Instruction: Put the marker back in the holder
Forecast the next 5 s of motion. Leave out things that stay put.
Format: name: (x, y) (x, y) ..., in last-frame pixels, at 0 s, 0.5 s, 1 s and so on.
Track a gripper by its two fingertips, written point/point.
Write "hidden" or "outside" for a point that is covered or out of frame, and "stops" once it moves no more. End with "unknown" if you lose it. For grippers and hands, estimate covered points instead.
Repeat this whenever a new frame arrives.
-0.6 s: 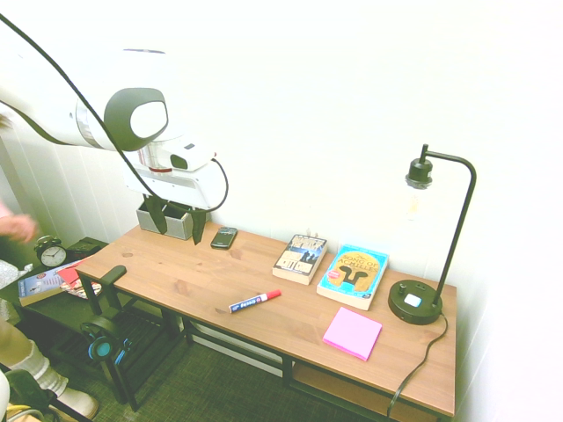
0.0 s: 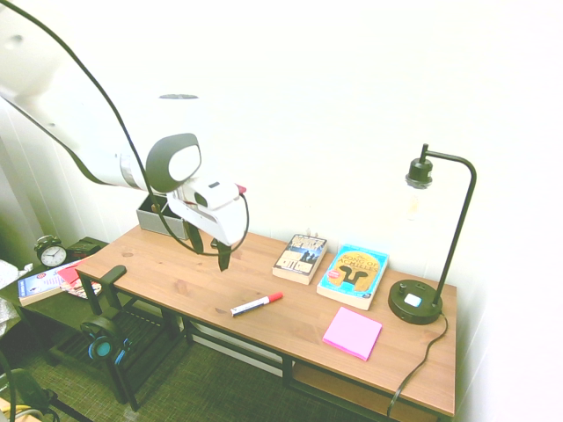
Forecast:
marker with red cap: (257, 304) (257, 304) (257, 304) (256, 303) (254, 301) (231, 268) (184, 207) (156, 184) (160, 187) (164, 184) (168, 184)
gripper: (220, 260)/(196, 246) (245, 293)/(232, 272) (255, 308)/(242, 286) (257, 310)/(247, 291) (253, 305)/(247, 295) (247, 293)/(246, 290) (178, 204)/(178, 202) (152, 181)/(152, 179) (158, 187)/(158, 184) (161, 187)/(161, 185) (166, 184)/(165, 180)

